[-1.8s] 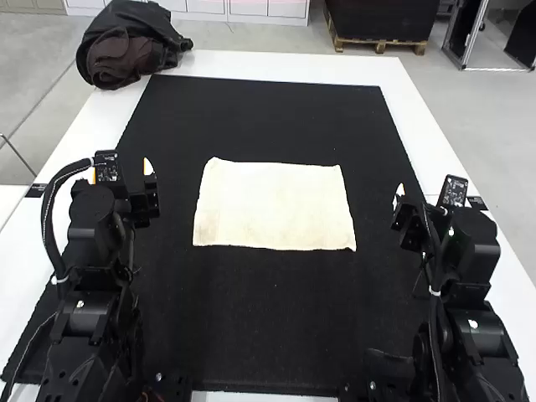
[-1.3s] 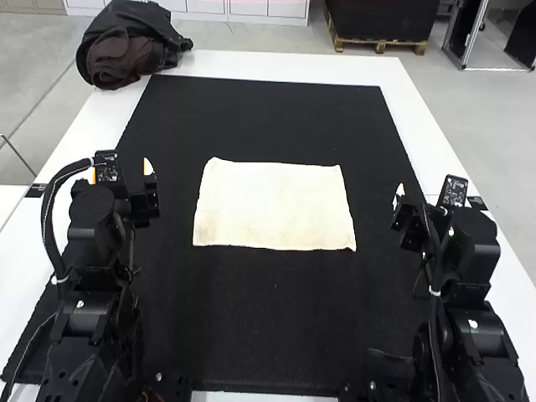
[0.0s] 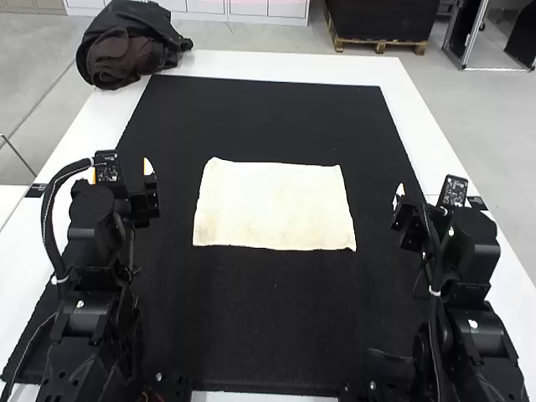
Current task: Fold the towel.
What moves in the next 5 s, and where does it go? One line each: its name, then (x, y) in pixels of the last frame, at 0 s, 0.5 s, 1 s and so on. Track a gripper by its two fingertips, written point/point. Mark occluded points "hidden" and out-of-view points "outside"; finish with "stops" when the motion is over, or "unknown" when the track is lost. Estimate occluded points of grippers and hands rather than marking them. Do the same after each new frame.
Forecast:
robot's left gripper: (100, 170)/(147, 162) (100, 170)/(147, 162) (100, 171)/(147, 163) (95, 156)/(144, 152) (74, 80)/(131, 80) (132, 108)/(171, 114) (154, 161)/(188, 166) (171, 175)/(201, 177) (191, 170)/(219, 172) (196, 172)/(223, 174) (196, 172)/(223, 174)
robot's right gripper: (403, 185)/(446, 192) (403, 185)/(446, 192) (403, 185)/(446, 192) (404, 172)/(451, 165) (412, 113)/(465, 98) (373, 135)/(408, 133) (362, 163)/(394, 160) (344, 174)/(373, 170) (336, 175)/(364, 170) (331, 175)/(358, 171) (328, 175)/(354, 172)

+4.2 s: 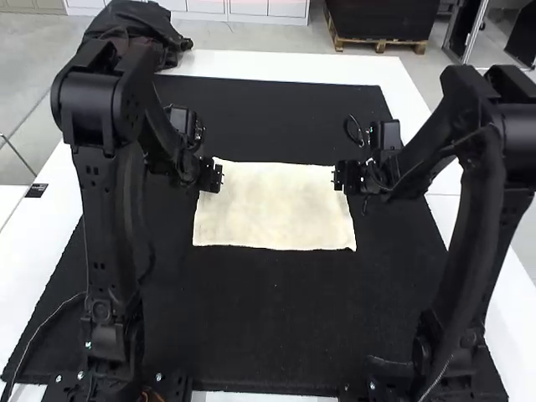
cream towel: (274, 205) (274, 205) (274, 205) (274, 205) (273, 205) (272, 203) (272, 200) (273, 206) (273, 213) (274, 219) (276, 225)
robot's left gripper: (194, 174)/(222, 176) (196, 171)/(224, 173) (195, 172)/(223, 174) (193, 176)/(219, 177) (208, 173)/(208, 173) (203, 167)/(203, 167) (201, 163)/(201, 163) (198, 175)/(198, 175) (195, 195)/(195, 195) (195, 198)/(195, 198) (200, 209)/(200, 209)
robot's right gripper: (334, 172)/(361, 168) (330, 174)/(356, 170) (327, 178)/(352, 174) (325, 181)/(347, 176) (333, 178)/(333, 178) (337, 174)/(337, 174) (341, 169)/(341, 169) (343, 176)/(343, 176) (344, 192)/(344, 192) (350, 206)/(350, 206) (354, 217)/(354, 217)

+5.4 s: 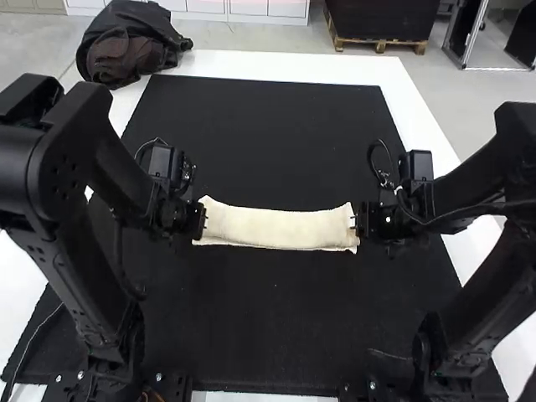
cream towel: (276, 226) (275, 226) (274, 226) (274, 226) (274, 226) (277, 225) (275, 222) (261, 221) (249, 220) (239, 218) (234, 219)
robot's left gripper: (186, 214)/(206, 218) (174, 204)/(207, 206) (171, 184)/(204, 185) (171, 185)/(204, 185) (169, 185)/(202, 185) (165, 185)/(198, 184) (162, 185)/(196, 184) (160, 185)/(194, 184) (159, 185)/(193, 184) (138, 183)/(173, 179) (135, 183)/(171, 178)
robot's right gripper: (351, 220)/(370, 220) (347, 220)/(374, 219) (344, 222)/(370, 221) (337, 214)/(363, 211) (345, 221)/(354, 219) (353, 217)/(353, 217) (342, 199)/(342, 199) (296, 188)/(296, 188) (262, 183)/(262, 183) (229, 188)/(229, 188) (208, 188)/(208, 188)

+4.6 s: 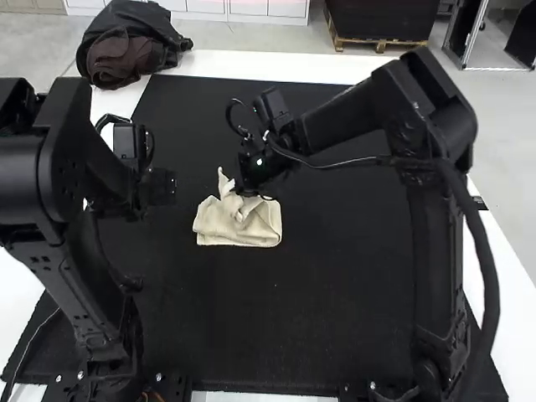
robot's left gripper: (135, 183)/(171, 178) (135, 183)/(171, 178) (135, 182)/(171, 177) (135, 180)/(170, 175) (135, 180)/(170, 175) (135, 180)/(170, 175) (135, 176)/(170, 171) (131, 141)/(168, 136) (117, 64)/(159, 60) (113, 19)/(161, 16) outside
robot's right gripper: (225, 188)/(225, 188) (202, 191)/(210, 190) (207, 164)/(216, 164) (229, 187)/(229, 187) (217, 204)/(217, 204) (215, 216)/(215, 216) (215, 223)/(215, 223) (216, 120)/(216, 120) outside/(303, 11) outside outside

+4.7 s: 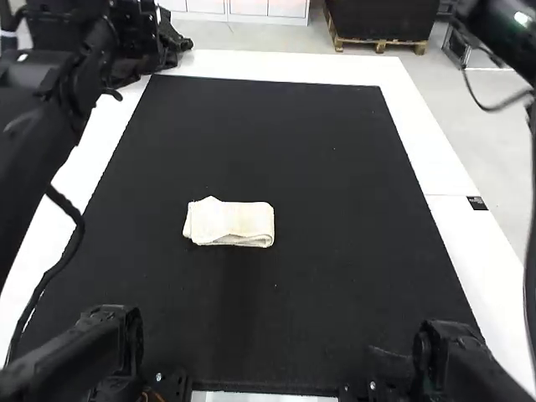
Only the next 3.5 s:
robot's left gripper: (99, 2)/outside (56, 5)/outside (16, 30)/(90, 18) (56, 66)/(120, 61) (64, 110)/(122, 100) (92, 163)/(141, 157) (94, 171)/(142, 162) (95, 172)/(142, 161)
robot's right gripper: outside outside (510, 16)/outside (461, 94)/(522, 103) (455, 126)/(512, 138) (422, 183)/(468, 193) (416, 183)/(460, 192) (415, 183)/(460, 191)

